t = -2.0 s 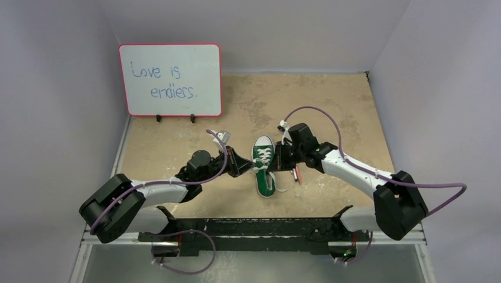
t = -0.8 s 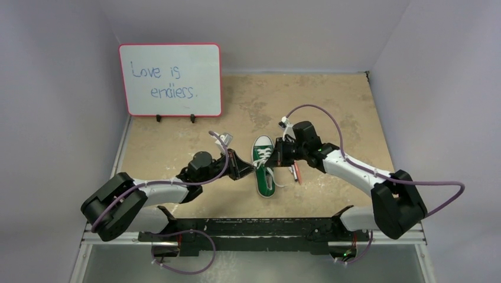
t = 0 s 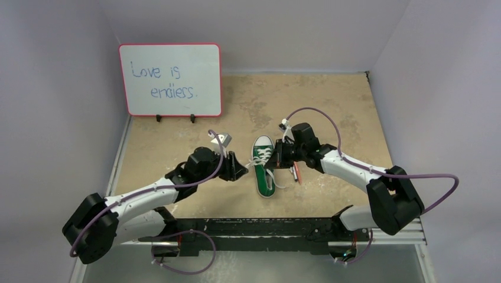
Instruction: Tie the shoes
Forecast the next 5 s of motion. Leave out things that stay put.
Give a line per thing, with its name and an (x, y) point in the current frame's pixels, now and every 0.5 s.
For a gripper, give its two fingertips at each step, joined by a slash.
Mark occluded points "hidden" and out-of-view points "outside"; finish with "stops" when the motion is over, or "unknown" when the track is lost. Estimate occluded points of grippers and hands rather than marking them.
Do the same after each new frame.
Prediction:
robot's left gripper: (241, 167)/(247, 170) (249, 152)/(260, 157) (257, 157)/(263, 162) (256, 160)/(262, 166) (255, 158)/(261, 164) (258, 159)/(262, 163) (260, 159)/(262, 160) (261, 158)/(263, 160) (261, 157)/(263, 158) (264, 157)/(266, 158) (267, 157)/(268, 158)
robot's right gripper: (265, 166)/(265, 166) (266, 168)/(266, 168) (266, 168)/(266, 168) (264, 166)/(264, 166) (263, 165)/(263, 165) (263, 165)/(263, 165) (261, 164)/(263, 164) (264, 152)/(267, 152) (261, 158)/(263, 157) (259, 160)/(260, 161) (266, 156)/(270, 156)

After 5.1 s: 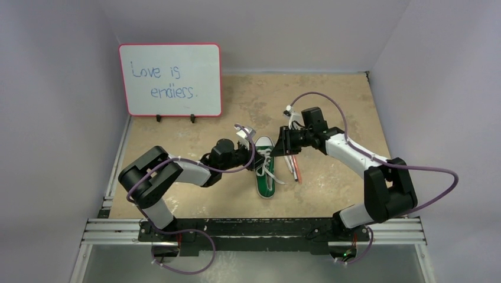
robot's left gripper: (267, 158)/(268, 159) (268, 159)/(269, 160) (268, 159)/(269, 160) (267, 159)/(267, 160) (267, 159)/(268, 160) (268, 159)/(268, 159) (260, 157)/(266, 159) (248, 159)/(257, 163) (255, 167)/(264, 173) (258, 168)/(263, 171) (260, 171)/(261, 171)
robot's right gripper: (270, 155)/(273, 155) (269, 160)/(271, 159) (269, 163)/(271, 161) (268, 164)/(270, 162) (266, 165)/(268, 162) (266, 163)/(267, 162) (267, 164)/(267, 164) (267, 164)/(267, 164) (267, 164)/(267, 164) (268, 164)/(268, 164) (272, 158)/(272, 158)

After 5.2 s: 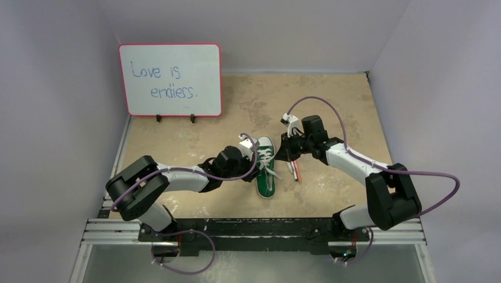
green sneaker with white laces: (265, 167) (265, 167) (265, 167) (265, 167) (265, 167) (265, 167) (265, 167) (265, 167) (265, 156) (272, 128) (288, 109)
robot's left gripper: (261, 172)/(261, 172) (261, 174)/(262, 174) (261, 175)/(261, 175) (260, 176)/(261, 176) (260, 176)/(260, 177) (244, 171)/(256, 176) (233, 155)/(245, 159) (216, 142)/(231, 145) (194, 142)/(211, 144) (186, 130)/(203, 129) (173, 133)/(191, 127)
robot's right gripper: (275, 157)/(275, 157) (281, 155)/(281, 155) (286, 150)/(286, 150) (286, 147)/(286, 147) (287, 145)/(287, 145) (282, 138)/(299, 137) (261, 168)/(281, 167) (253, 178)/(275, 176) (254, 173)/(269, 172) (270, 123)/(284, 125) (277, 107)/(298, 107)

